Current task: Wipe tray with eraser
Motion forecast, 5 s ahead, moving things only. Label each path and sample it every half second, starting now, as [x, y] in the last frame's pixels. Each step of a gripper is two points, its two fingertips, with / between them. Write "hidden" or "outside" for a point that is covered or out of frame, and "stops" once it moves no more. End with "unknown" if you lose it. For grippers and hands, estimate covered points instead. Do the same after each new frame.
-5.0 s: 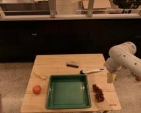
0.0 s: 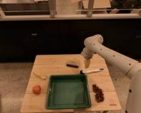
robot's right gripper: [86, 67]/[81, 54] [84, 67]/[80, 55] [82, 67]/[78, 55] [80, 67]/[76, 56] [79, 67]/[75, 56] [78, 67]/[75, 57] [78, 68]/[75, 57] [77, 68]/[75, 58] [76, 66]/[75, 61] [76, 64]/[76, 63] [76, 64]/[75, 63]

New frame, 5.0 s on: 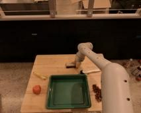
robot's right gripper: [76, 64]/[75, 63] [75, 64]/[75, 63] [75, 64]/[75, 62] [75, 63]/[75, 62] [75, 63]/[75, 61] [75, 63]/[75, 61] [77, 61]/[77, 60] [81, 59]/[80, 59] [80, 59]/[80, 59] [79, 60]/[79, 59] [79, 61]/[79, 60]

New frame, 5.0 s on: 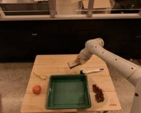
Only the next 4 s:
grey and black eraser: [74, 64] [73, 66] [73, 67] [72, 69] [71, 70] [70, 72] [70, 73] [69, 75] [68, 76]
robot's right gripper: [79, 61]/[79, 60] [79, 62]/[79, 62] [79, 64]/[78, 63] [77, 64]/[77, 64] [76, 64]/[76, 64] [76, 64]/[76, 64] [77, 64]/[76, 64] [77, 64]/[76, 64] [74, 69]/[73, 68]

